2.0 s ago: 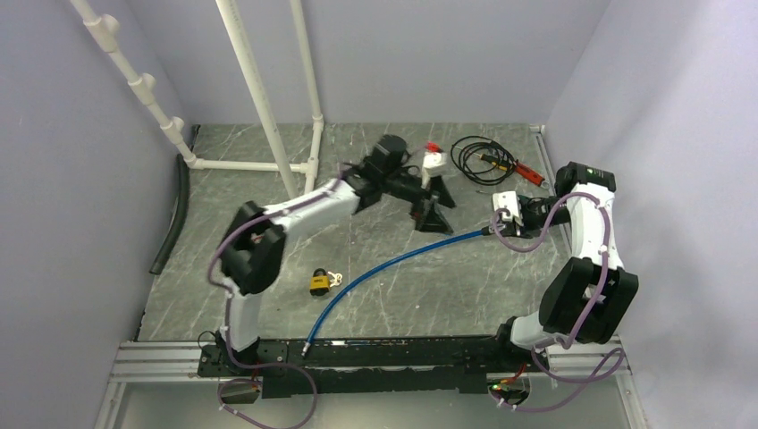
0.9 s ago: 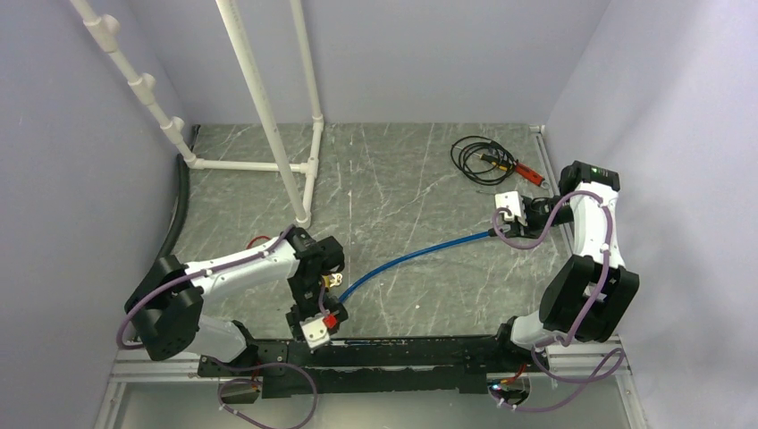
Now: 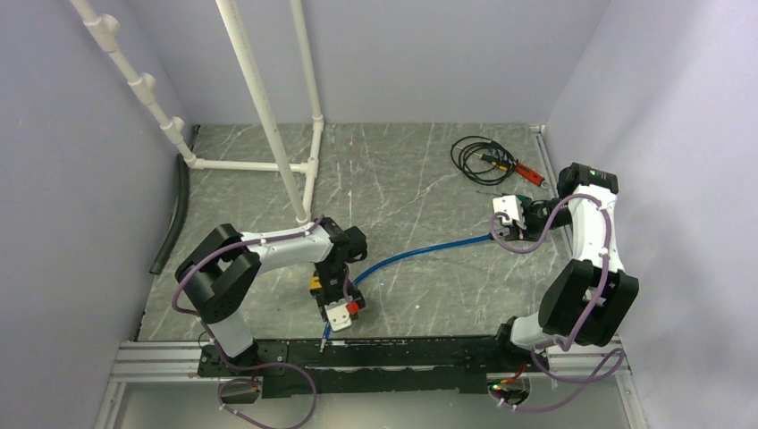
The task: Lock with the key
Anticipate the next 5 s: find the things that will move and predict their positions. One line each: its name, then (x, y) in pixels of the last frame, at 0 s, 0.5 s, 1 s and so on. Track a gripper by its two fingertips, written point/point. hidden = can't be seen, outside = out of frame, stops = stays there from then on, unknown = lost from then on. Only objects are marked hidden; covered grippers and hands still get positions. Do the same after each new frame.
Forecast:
blue cable lock: (399, 260) (403, 253) (409, 242) (441, 229) (439, 233) (438, 238) stops
robot's left gripper: (354, 315)/(336, 322) (338, 318)/(317, 326) (372, 299)/(372, 299) (442, 235)/(442, 235) (454, 241)/(454, 241) (456, 241)/(456, 241) (457, 242)/(457, 242) (455, 240)/(455, 240) (454, 242)/(454, 242) stops
robot's right gripper: (506, 238)/(505, 230) (506, 248)/(505, 240) (501, 235)/(501, 227) (498, 229)/(500, 221) (494, 232)/(495, 224) (491, 236)/(492, 227) stops

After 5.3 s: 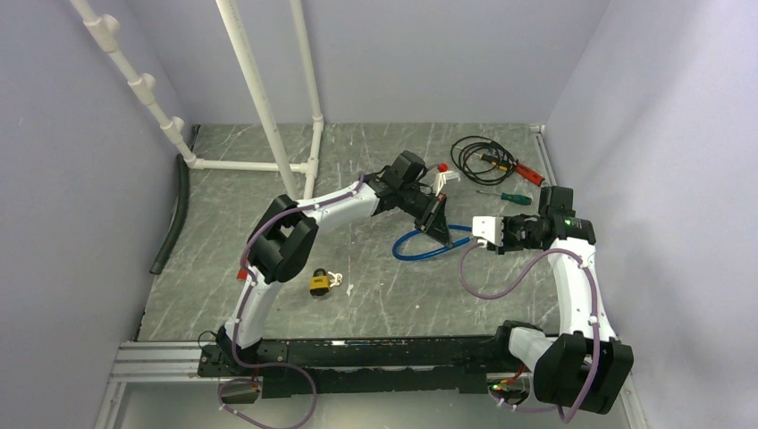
blue cable lock: (435, 242) (433, 242) (432, 243) (432, 244) (432, 241) (433, 231) (405, 222) (372, 220) (364, 218) stops
robot's left gripper: (451, 245)/(451, 245) (452, 244)/(452, 244) (454, 243)/(454, 243) (454, 244)/(454, 244) (450, 252)/(450, 252) (450, 243)/(450, 243) (417, 235)/(417, 235) (381, 233)/(381, 233) (373, 234)/(373, 234) (370, 212)/(372, 239) (378, 210)/(375, 242)
robot's right gripper: (488, 236)/(488, 228) (484, 237)/(484, 229) (480, 234)/(478, 226) (478, 232)/(476, 224) (474, 240)/(472, 233) (472, 230)/(472, 223) (436, 225)/(435, 218) (402, 225)/(402, 217) (394, 226)/(394, 218) stops

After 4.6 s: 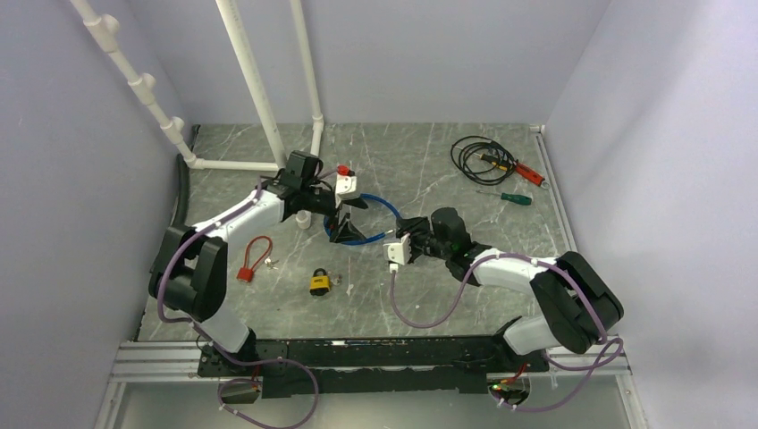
robot's left gripper: (367, 209)/(366, 238) (387, 207)/(384, 240) (395, 209)/(388, 240) (398, 213)/(391, 240) (395, 222)/(392, 234) (401, 204)/(397, 223) (429, 205)/(423, 227) (433, 217)/(433, 217) (440, 206)/(438, 209) stops
robot's right gripper: (397, 229)/(396, 222) (396, 227)/(395, 220) (396, 227)/(395, 220) (395, 227)/(395, 220) (406, 233)/(406, 208) (440, 219)/(457, 189) (479, 218)/(499, 208) (478, 218)/(495, 211) (477, 219)/(488, 204) (461, 229)/(466, 215) (459, 220)/(464, 208)

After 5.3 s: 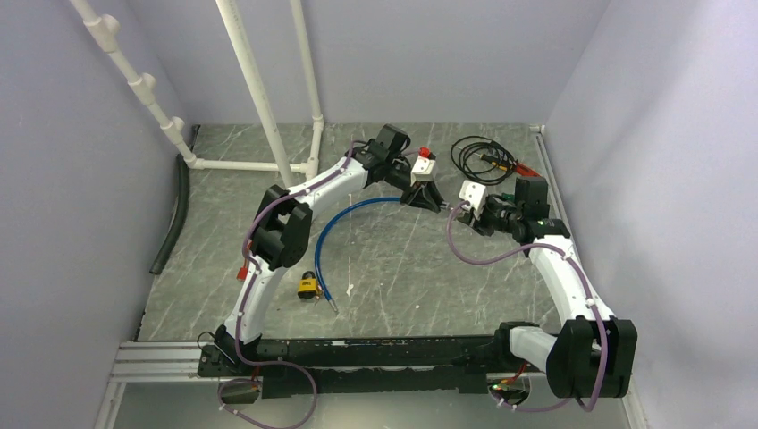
robot's right gripper: (459, 218)/(462, 209) (455, 217)/(458, 209) (454, 215)/(455, 214) (470, 219)/(482, 199) (460, 225)/(467, 216) (460, 219)/(463, 216) (458, 216)/(458, 216) (452, 218)/(452, 218) (451, 211)/(451, 211) (474, 206)/(490, 189) (455, 221)/(462, 202)

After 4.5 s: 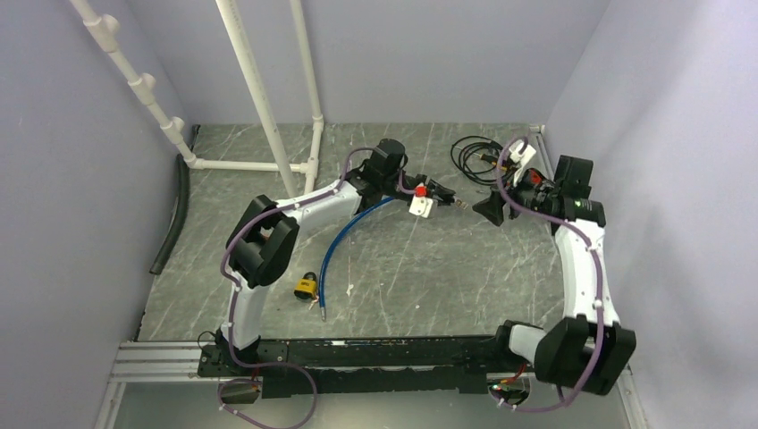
small silver cable lock keys: (463, 205) (461, 207) (460, 209) (460, 210) (460, 210) (460, 212) (461, 216) (463, 223) (465, 230) (466, 233) (474, 230)
robot's left gripper: (453, 198)/(451, 203) (451, 203)/(449, 209) (451, 205)/(449, 210) (449, 205)/(447, 210) (449, 205)/(447, 210) (449, 204)/(447, 209) (453, 205)/(452, 211) (457, 208)/(455, 213) (457, 219)/(455, 223) (459, 221)/(457, 226) (462, 212)/(454, 228)
robot's right gripper: (473, 206)/(489, 188) (455, 222)/(462, 202) (461, 214)/(462, 211) (457, 221)/(461, 211) (456, 220)/(461, 204) (457, 209)/(458, 209) (463, 212)/(463, 212) (463, 214)/(475, 212) (463, 223)/(472, 223) (455, 227)/(461, 226) (463, 225)/(466, 225)

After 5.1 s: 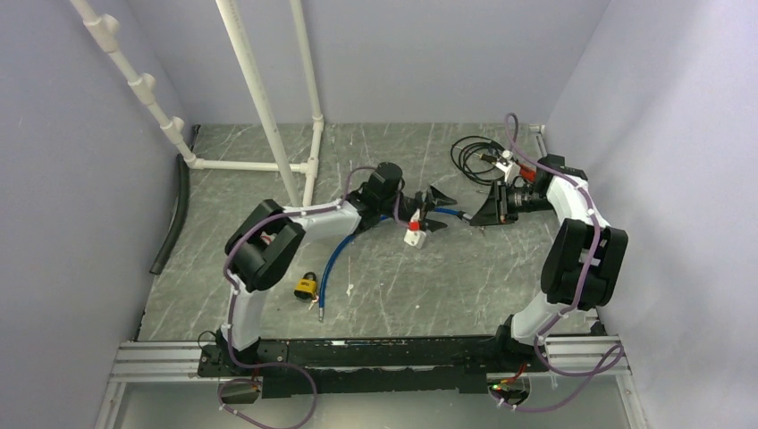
blue cable lock: (366, 233) (367, 233) (367, 233) (367, 233) (367, 233) (407, 214) (422, 211) stops
robot's left gripper: (455, 204)/(446, 224) (375, 220)/(365, 231) (328, 271)/(314, 281) (339, 282)/(324, 289) (334, 286)/(322, 291) (391, 245)/(391, 245) (423, 235)/(423, 235) (431, 232)/(431, 232) stops

